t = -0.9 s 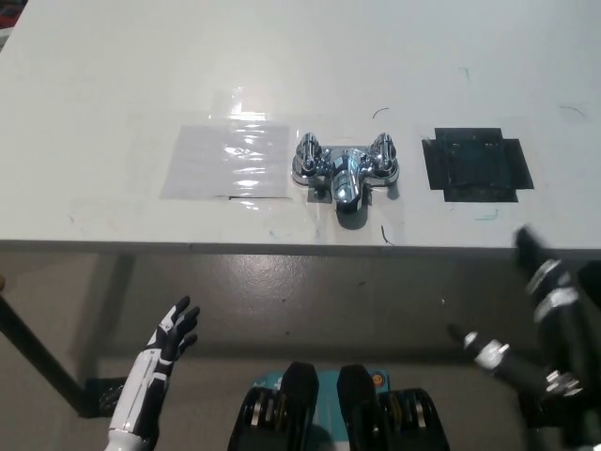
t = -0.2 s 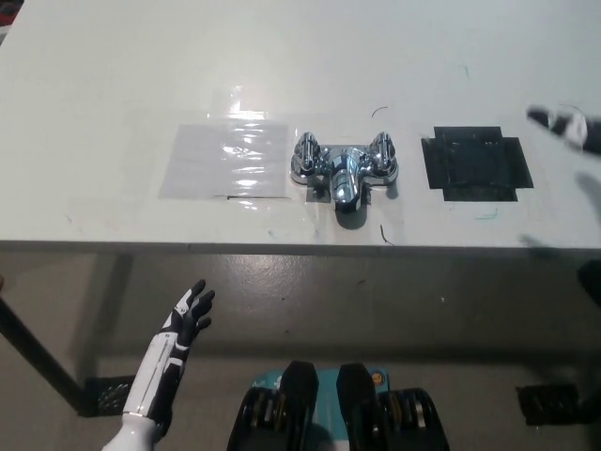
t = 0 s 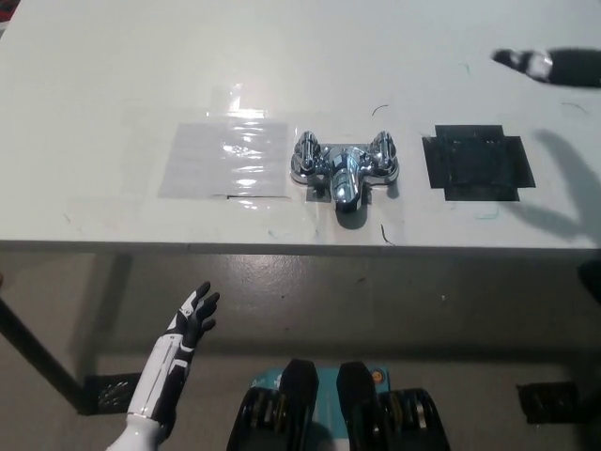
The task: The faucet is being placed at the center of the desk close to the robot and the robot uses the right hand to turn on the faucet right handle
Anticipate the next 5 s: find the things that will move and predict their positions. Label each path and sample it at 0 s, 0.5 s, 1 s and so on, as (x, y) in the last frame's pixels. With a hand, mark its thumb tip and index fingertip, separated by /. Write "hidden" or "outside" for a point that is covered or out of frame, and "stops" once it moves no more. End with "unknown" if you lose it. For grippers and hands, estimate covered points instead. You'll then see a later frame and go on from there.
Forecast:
chrome faucet lever handle: (386, 150) (386, 150) (386, 150) (386, 150) (386, 150) (386, 150) (386, 150) (386, 150) (386, 150) (389, 150) (399, 149)
left robot hand: (213, 322)/(208, 284) (222, 335)/(221, 295) (222, 337)/(223, 301) (223, 337)/(225, 301) (224, 337)/(226, 301) (223, 337)/(226, 300) (223, 335)/(226, 298) (221, 331)/(224, 295) (220, 327)/(223, 290) stops
right robot hand: (493, 56)/(578, 0) (383, 59)/(399, 0) (343, 87)/(332, 0) (352, 126)/(343, 48) (361, 152)/(354, 81) (367, 154)/(361, 79) (373, 151)/(362, 77) (365, 161)/(352, 89) (364, 164)/(359, 91) (377, 161)/(389, 93) (392, 161)/(400, 98)

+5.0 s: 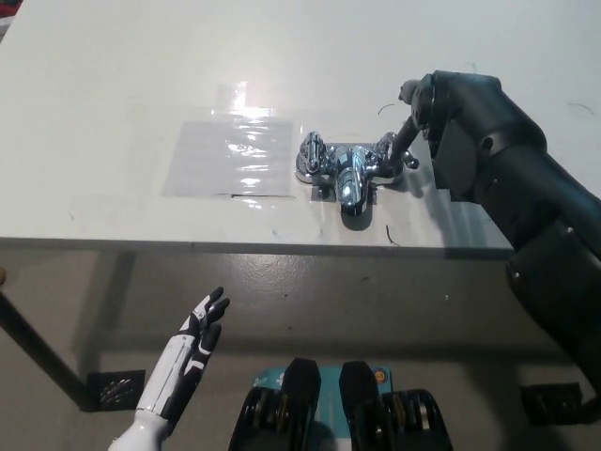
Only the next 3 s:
chrome faucet lever handle: (399, 149) (406, 141) (409, 133) (408, 132) stops
right robot hand: (392, 161)/(400, 98) (402, 156)/(412, 99) (412, 147)/(424, 88) (482, 129)/(494, 66) (515, 110)/(532, 36) (501, 166)/(523, 87) (450, 268)/(474, 190)

